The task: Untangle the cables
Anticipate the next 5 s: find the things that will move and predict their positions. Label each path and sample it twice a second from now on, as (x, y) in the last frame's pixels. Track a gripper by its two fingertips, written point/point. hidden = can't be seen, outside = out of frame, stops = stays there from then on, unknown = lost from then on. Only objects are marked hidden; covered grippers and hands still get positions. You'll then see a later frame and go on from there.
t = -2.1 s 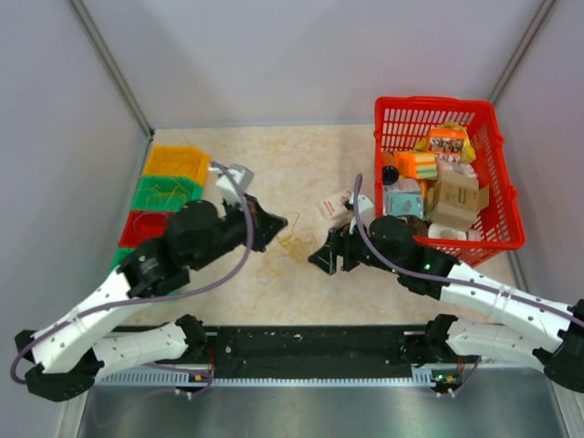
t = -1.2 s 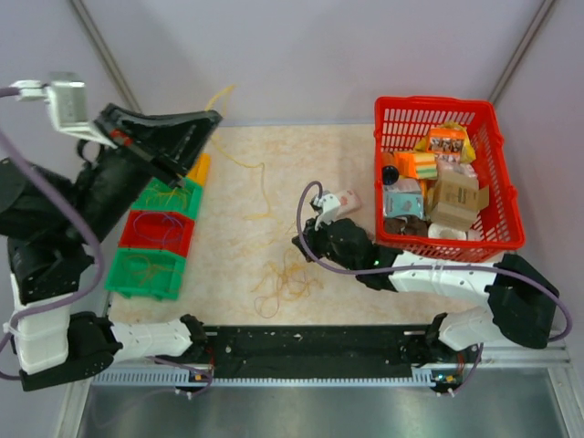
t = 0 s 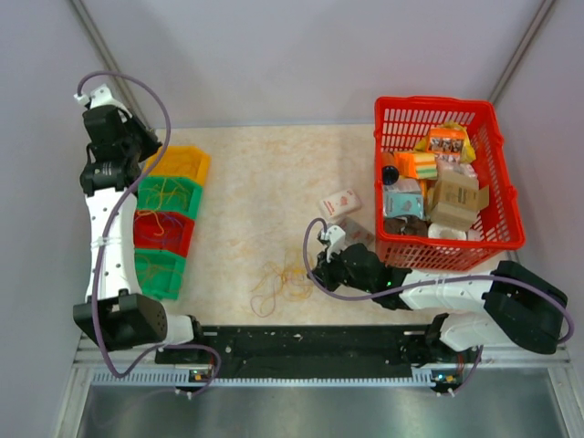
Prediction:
yellow cable: (155, 201) (167, 194) (170, 193) (173, 193) (172, 195) stops
yellow cable: (287, 279) (287, 279) (287, 279) (287, 279) (287, 279) (287, 279) (287, 279) (288, 265) (288, 234) (287, 225) (273, 218)
thin pink cable: (276, 291) (276, 291) (276, 291) (276, 291) (276, 291) (276, 291) (276, 291) (276, 287) (277, 278) (278, 278) (266, 270)
yellow cable: (287, 285) (287, 285) (287, 285) (287, 285) (287, 285) (287, 285) (287, 285) (289, 282) (293, 279) (292, 281) (272, 283)
thin orange cable: (290, 277) (290, 277) (290, 277) (290, 277) (290, 277) (290, 277) (290, 277) (291, 275) (292, 271) (290, 270) (273, 270)
robot's left gripper: (154, 137)/(154, 137) (144, 125)/(144, 125) (144, 121)/(144, 121) (154, 154)/(154, 154) (163, 184)/(163, 184) (145, 200)/(153, 185) (196, 199)/(214, 185) (264, 248)/(279, 257) (307, 224)/(320, 241) (304, 214)/(304, 214) (282, 190)/(282, 190)
robot's right gripper: (307, 274)/(308, 274) (306, 274)/(306, 274) (306, 275)/(306, 275) (307, 276)/(307, 276) (307, 276)/(307, 276) (307, 276)/(307, 276) (298, 267)/(305, 262) (296, 248)/(296, 248) (287, 213)/(287, 213) (314, 214)/(333, 207) (281, 261)/(294, 239)

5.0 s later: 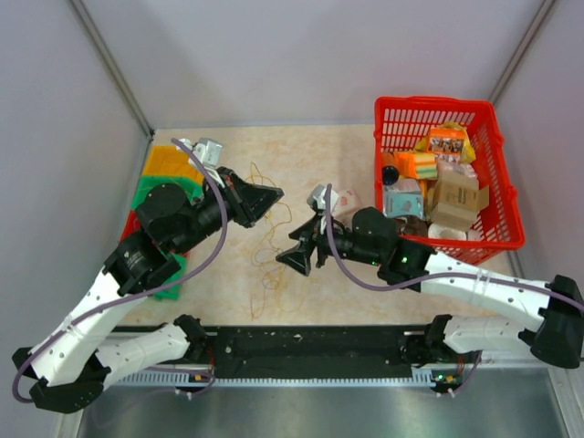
yellow cable: (272, 217) (263, 207) (229, 185) (163, 150) (158, 164) (168, 191) (165, 195) stops
thin pink cable: (266, 269) (273, 276) (283, 281) stops
yellow cable: (270, 283) (277, 290) (284, 294) stops
thin orange cable: (272, 270) (281, 275) (291, 279) stops
robot's left gripper: (281, 190)/(281, 190) (279, 176)/(279, 176) (234, 121)/(234, 121) (141, 29)/(141, 29) (216, 73)/(216, 73) (159, 103)/(159, 103) (139, 131)/(139, 131) (138, 136)/(138, 136) (152, 174)/(152, 174) (155, 193)/(155, 193) (153, 203)/(162, 174)
robot's right gripper: (276, 257)/(288, 237) (277, 240)/(277, 240) (325, 270)/(325, 270) (331, 272)/(334, 271) (297, 266)/(314, 248) (303, 281)/(318, 263) (302, 288)/(317, 271) (301, 289)/(316, 272) (302, 291)/(316, 274) stops

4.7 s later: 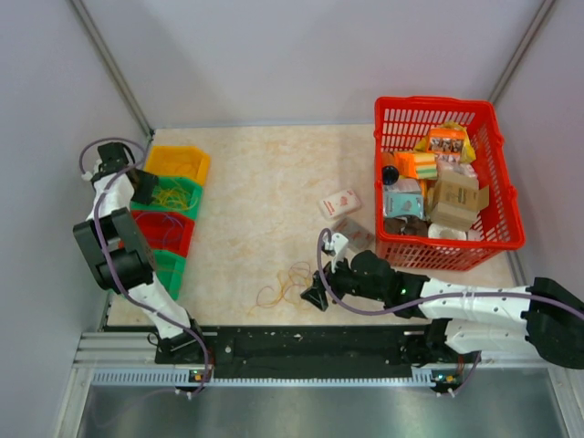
thin pink cable: (286, 285) (286, 285) (286, 285) (286, 285) (286, 285) (286, 285) (286, 285) hidden (182, 108) hidden hidden
yellow cable: (287, 293) (287, 293) (287, 293) (287, 293) (287, 293) (287, 293) (287, 293) (295, 284) (300, 281) stops
thin orange cable: (294, 283) (294, 283) (294, 283) (294, 283) (294, 283) (294, 283) (294, 283) (279, 256) (271, 242) (283, 240) (289, 239)
robot's left gripper: (154, 197)/(157, 186) (183, 191)/(196, 173) (260, 268)/(272, 265) (277, 274)/(288, 271) (293, 260)/(302, 259) (290, 271)/(300, 270) (294, 270)/(300, 270) (244, 158)/(244, 158) (94, 91)/(94, 91) (171, 156)/(171, 156) (152, 156)/(152, 156)
robot's right gripper: (301, 294)/(316, 277) (297, 291)/(313, 276) (302, 285)/(311, 281) (307, 289)/(307, 289) (309, 287)/(310, 287) (311, 289)/(311, 288) (314, 290)/(314, 290) (322, 286)/(323, 286) (324, 283)/(324, 283) (319, 288)/(319, 288) (318, 290)/(318, 290)

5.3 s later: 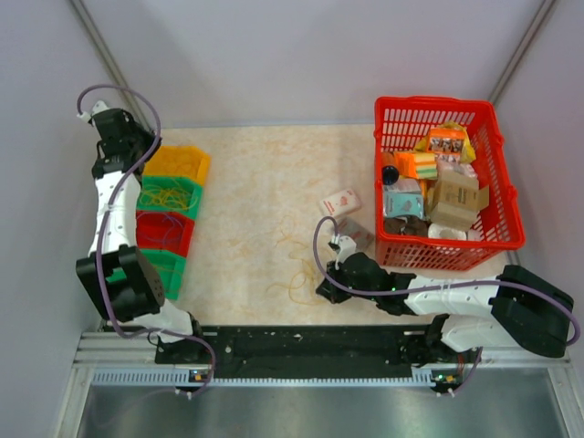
yellow cable: (300, 282) (300, 282) (300, 282) (300, 282) (300, 282) (298, 282) (297, 261) (297, 236) (295, 233) (285, 236) (258, 226)
thin orange cable: (290, 239) (290, 239) (290, 239) (290, 239) (290, 239) (291, 241) (292, 259) (292, 274) (298, 274) (293, 277) (264, 282)
robot's left gripper: (158, 139)/(158, 139) (157, 135)/(157, 135) (143, 119)/(143, 119) (155, 142)/(155, 142) (160, 157)/(161, 155) (172, 180)/(180, 163) (267, 234)/(278, 234) (300, 237)/(307, 252) (300, 208)/(317, 223) (290, 203)/(290, 203) (259, 171)/(259, 171)
robot's right gripper: (317, 289)/(317, 289) (317, 291)/(317, 291) (316, 292)/(317, 292) (316, 292)/(316, 292) (316, 292)/(316, 292) (316, 292)/(316, 292) (303, 249)/(303, 249) (302, 233)/(302, 233) (293, 223)/(293, 223) (305, 240)/(323, 225) (288, 264)/(303, 246)

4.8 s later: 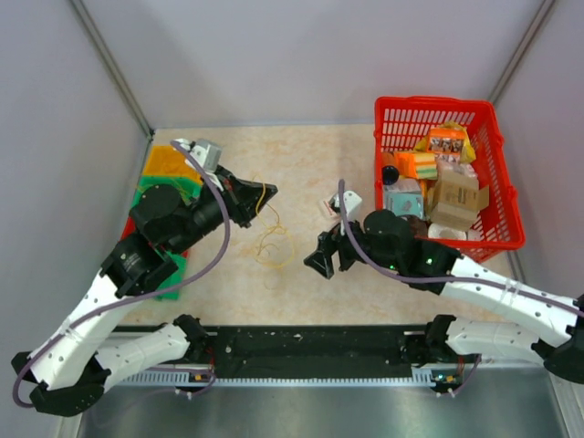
yellow cable: (272, 236) (241, 212) (212, 189) (177, 190) (168, 190) (167, 189) (168, 192) (167, 198) (170, 200) stops
thin orange cable: (277, 276) (248, 288) (231, 286) stops
robot's left gripper: (276, 187)/(276, 187) (246, 157)/(246, 157) (221, 132)/(221, 132) (167, 136)/(167, 136) (151, 120)/(151, 120) (147, 127)/(147, 127) (132, 138)/(132, 138) (150, 173)/(150, 173) (143, 176)/(149, 166) (150, 208)/(158, 191) (162, 219)/(175, 203)
robot's right gripper: (305, 259)/(322, 243) (271, 274)/(285, 258) (283, 281)/(297, 270) (304, 296)/(317, 283) stops

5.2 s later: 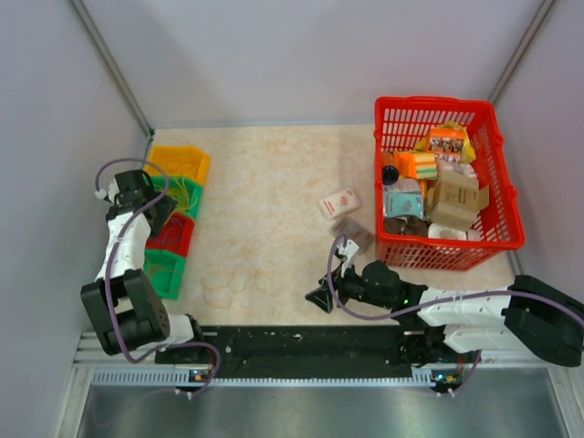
thin orange cable: (234, 286) (234, 286) (234, 286) (234, 286) (234, 286) (234, 286) (234, 286) (234, 286) (234, 286) (232, 275) (228, 245)
robot's left gripper: (162, 227)/(173, 209) (164, 226)/(178, 208) (171, 221)/(177, 215) (163, 191)/(163, 191) (152, 194)/(152, 194) (141, 208)/(155, 187) (199, 266)/(225, 247) (221, 301)/(243, 288) (227, 295)/(239, 287) (232, 290)/(232, 290) (219, 198)/(219, 198)

